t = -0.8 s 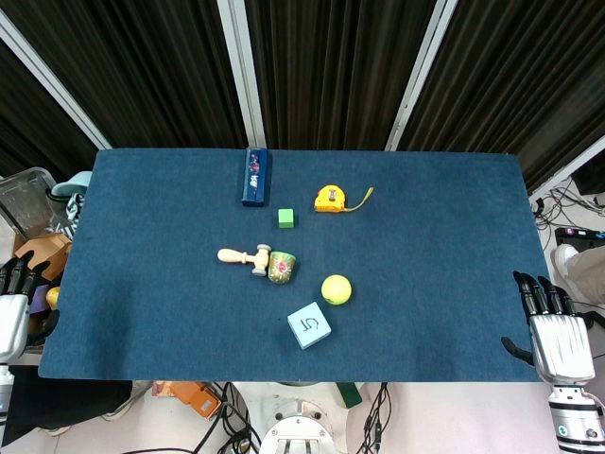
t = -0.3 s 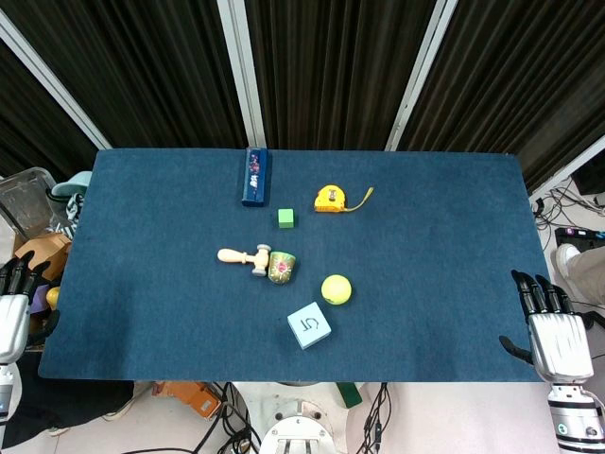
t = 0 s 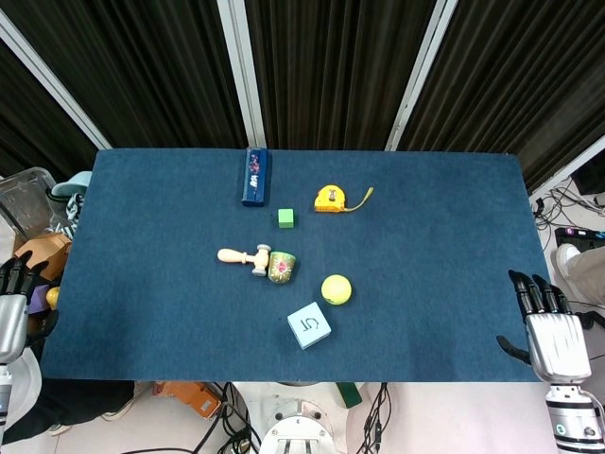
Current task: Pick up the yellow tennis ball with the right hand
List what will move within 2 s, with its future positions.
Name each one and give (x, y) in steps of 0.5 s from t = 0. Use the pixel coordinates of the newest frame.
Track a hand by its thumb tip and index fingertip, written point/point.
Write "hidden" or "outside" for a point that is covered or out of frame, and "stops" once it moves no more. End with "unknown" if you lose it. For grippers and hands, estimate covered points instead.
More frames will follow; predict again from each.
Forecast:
yellow tennis ball: (337, 289) (337, 289) (337, 289) (336, 289) (342, 267)
right robot hand: (498, 337)/(510, 271) (441, 318)/(431, 254) (381, 308)/(361, 250) (345, 307)/(320, 260) (335, 283)/(323, 252)

